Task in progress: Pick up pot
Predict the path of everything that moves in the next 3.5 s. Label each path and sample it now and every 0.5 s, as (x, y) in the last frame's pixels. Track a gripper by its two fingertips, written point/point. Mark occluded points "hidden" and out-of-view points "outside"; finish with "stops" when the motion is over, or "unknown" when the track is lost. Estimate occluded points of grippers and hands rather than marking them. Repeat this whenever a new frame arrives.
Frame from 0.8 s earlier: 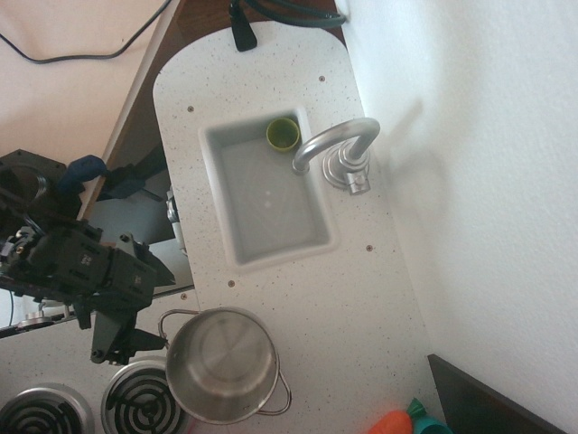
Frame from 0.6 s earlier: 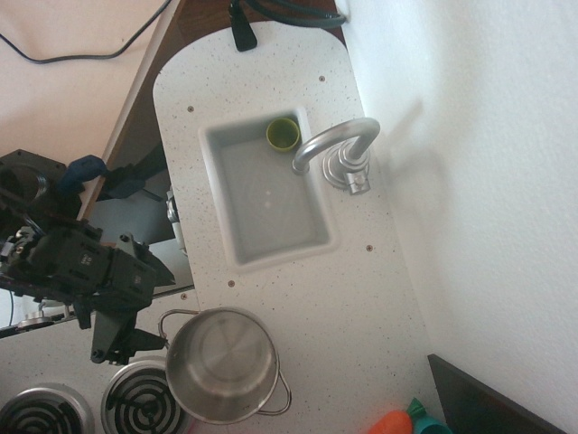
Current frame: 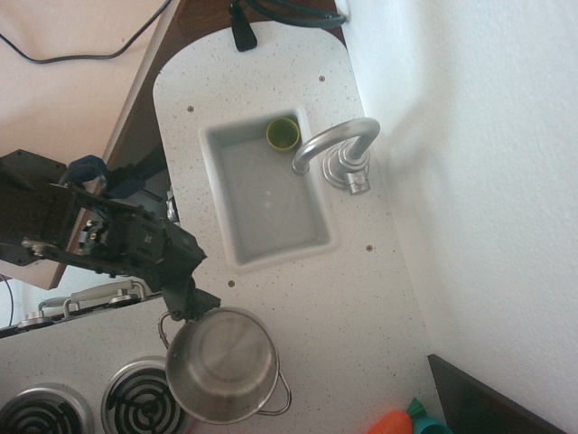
steel pot: (223, 364) (223, 364) (223, 364) (223, 364) (223, 358) (226, 351) (192, 381) (163, 413)
black robot gripper: (221, 301)/(207, 257) (232, 322)/(218, 277) (242, 349)/(230, 300) (228, 328)/(214, 282) (227, 307)/(222, 296) (222, 307)/(219, 298) (202, 331)/(200, 322) (192, 370)/(195, 358)

